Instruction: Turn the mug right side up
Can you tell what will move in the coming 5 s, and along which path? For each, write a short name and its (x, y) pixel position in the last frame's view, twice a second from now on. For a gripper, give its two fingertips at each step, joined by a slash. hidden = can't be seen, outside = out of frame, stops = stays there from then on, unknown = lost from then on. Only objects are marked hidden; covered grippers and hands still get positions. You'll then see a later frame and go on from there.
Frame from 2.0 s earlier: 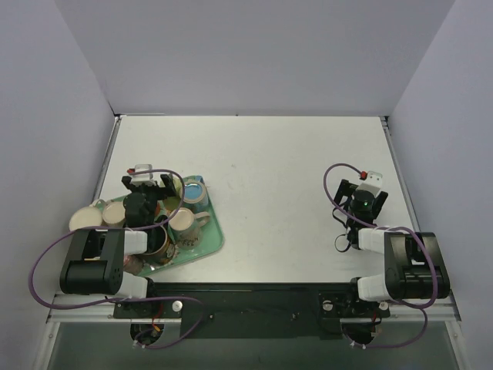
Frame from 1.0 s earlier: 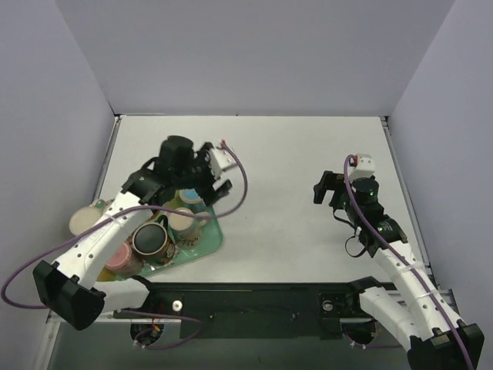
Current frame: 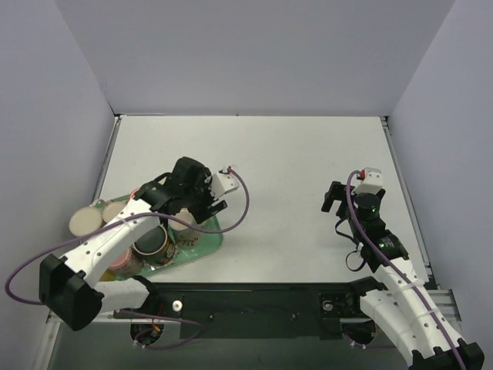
cream patterned mug: (185, 227) (185, 227) (185, 229) (198, 219) (214, 206) (221, 201) hidden (360, 206) stops
left gripper: (213, 182)/(226, 204) (211, 206)/(216, 223) (203, 213)/(207, 223) (207, 200)/(208, 209) (213, 184)/(210, 193) (217, 173)/(209, 187) (218, 164)/(201, 189) (217, 177)/(196, 200) (200, 197)/(181, 216) (186, 216)/(170, 231) (185, 228)/(174, 238)
right gripper: (325, 210)/(344, 212) (325, 210)/(344, 212) (325, 210)/(344, 212) (289, 209)/(307, 204) (247, 209)/(263, 195) (257, 201)/(273, 190) (329, 191)/(341, 190) (348, 195)/(356, 194) (342, 192)/(363, 193) (336, 189)/(368, 190) (337, 191)/(370, 191)

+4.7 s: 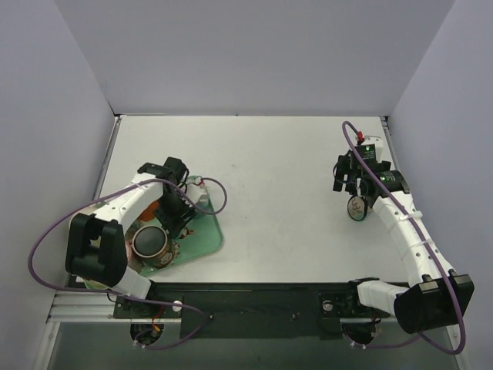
cream patterned mug: (360, 206) (360, 206) hidden (367, 197) stops
black mug with red interior: (154, 246) (154, 246) (167, 230) (193, 217) (201, 213) (250, 203) (322, 196) (330, 200) stops
left gripper: (188, 221)/(173, 236) (184, 232)/(174, 240) (193, 220)/(184, 225) (205, 197)/(196, 205) (201, 189)/(193, 200) (198, 181)/(185, 200) (195, 183)/(175, 209) (175, 220)/(157, 235) (170, 228)/(152, 241) (166, 228)/(146, 242) (161, 237)/(142, 248)
right gripper: (337, 190)/(369, 190) (337, 191)/(371, 191) (321, 198)/(347, 199) (257, 213)/(274, 203) (213, 215)/(226, 200) (252, 203)/(263, 196) (313, 192)/(323, 192) (314, 191)/(330, 192) (308, 187)/(339, 189) (312, 192)/(349, 191) (313, 198)/(351, 195)

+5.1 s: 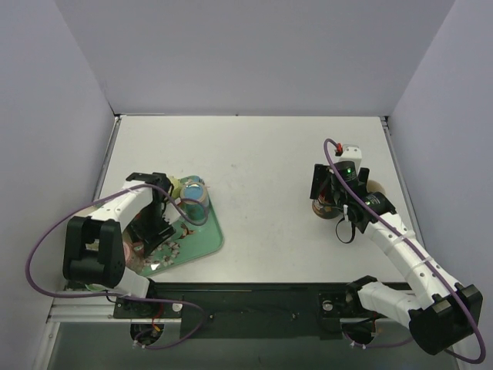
pink mug: (125, 257) (125, 257) (130, 254) (147, 237) (165, 218) (195, 214) (250, 198) (291, 186) (292, 192) stops
left gripper: (159, 240)/(142, 250) (151, 237)/(143, 241) (152, 235)/(144, 240) (156, 216)/(148, 222) (163, 201)/(153, 209) (169, 180)/(158, 204) (176, 171)/(161, 202) (177, 180)/(160, 208) (171, 204)/(151, 228) (146, 235)/(125, 251) (127, 232)/(111, 247)
right gripper: (313, 198)/(351, 195) (313, 198)/(351, 195) (315, 198)/(354, 195) (250, 205)/(277, 193) (188, 212)/(202, 193) (198, 206)/(209, 195) (245, 192)/(255, 189) (284, 183)/(293, 184) (286, 189)/(296, 190) (271, 183)/(296, 187) (270, 181)/(300, 185)

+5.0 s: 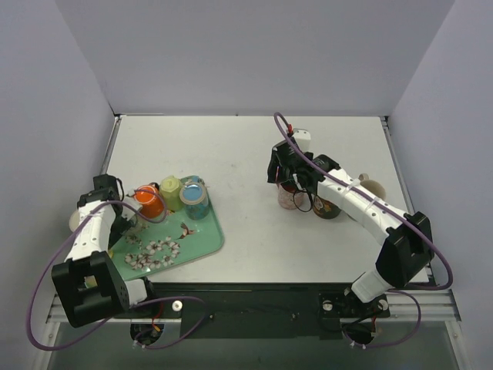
yellow mug: (98, 272) (98, 272) (98, 272) (98, 272) (99, 254) (117, 222) (165, 209) (203, 200) (240, 192) (261, 190) (264, 194)
left gripper: (126, 231)/(110, 247) (130, 242)/(113, 258) (130, 249)/(114, 264) (125, 254)/(114, 264) (119, 242)/(112, 248) (130, 210)/(123, 216) (172, 193)/(163, 201) (192, 180)/(183, 194) (186, 167)/(178, 194) (183, 171)/(168, 203) (198, 170)/(183, 198)
right gripper: (270, 181)/(300, 185) (270, 182)/(300, 186) (271, 184)/(301, 187) (273, 186)/(303, 189) (274, 189)/(304, 190) (257, 199)/(280, 194) (222, 204)/(239, 190) (211, 208)/(224, 192) (238, 200)/(248, 193) (252, 194)/(262, 193) (257, 193)/(272, 192)

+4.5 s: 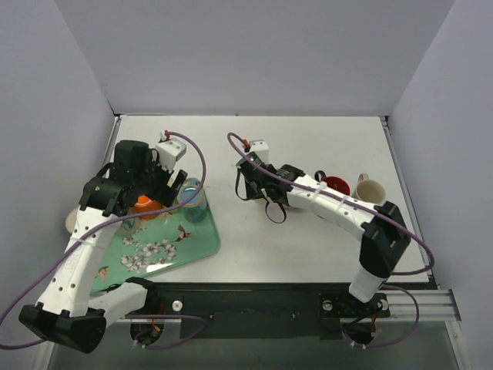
yellow mug: (261, 190) (264, 194) (267, 199) (267, 200) (267, 200) (267, 200) (267, 200) (267, 200) (267, 200) hidden hidden
blue butterfly mug: (193, 203) (193, 203) (193, 203) (190, 209) (185, 218) (181, 227) (191, 207) (203, 199) (211, 194) (218, 194) (232, 191)
left gripper: (183, 172)/(167, 203) (199, 170)/(184, 197) (215, 168)/(201, 191) (217, 179)/(205, 199) (211, 198)/(200, 211) (204, 216)/(196, 221) (204, 193)/(194, 201) (210, 179)/(199, 189) (214, 172)/(203, 181) (215, 160)/(215, 174) (185, 134)/(183, 168)
right gripper: (252, 194)/(262, 193) (257, 193)/(272, 192) (263, 192)/(283, 190) (275, 194)/(303, 193) (284, 199)/(312, 198) (293, 204)/(322, 203) (273, 204)/(298, 209) (236, 203)/(254, 197) (214, 206)/(236, 189) (214, 207)/(235, 193) (226, 200)/(236, 196)

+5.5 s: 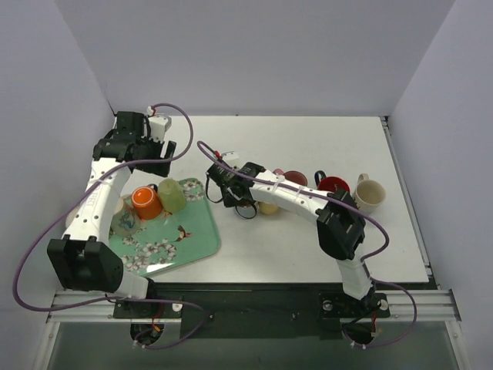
light green mug: (171, 196) (171, 196) (171, 196) (185, 222) (185, 222) (182, 222) (179, 199) (190, 188) (215, 195) hidden hidden
left gripper: (173, 143)/(164, 175) (180, 150)/(169, 180) (192, 160)/(182, 189) (211, 194)/(194, 218) (215, 197)/(198, 216) (205, 204)/(195, 214) (190, 180)/(182, 188) (183, 156)/(183, 170) (180, 145)/(198, 167) (180, 151)/(175, 182) (181, 163)/(166, 195)
right gripper: (230, 203)/(240, 199) (217, 203)/(244, 198) (235, 193)/(262, 192) (251, 202)/(278, 200) (257, 203)/(285, 201) (264, 203)/(292, 201) (252, 204)/(276, 209) (231, 208)/(251, 208) (223, 209)/(237, 201) (272, 231)/(283, 226) (304, 239)/(315, 237)

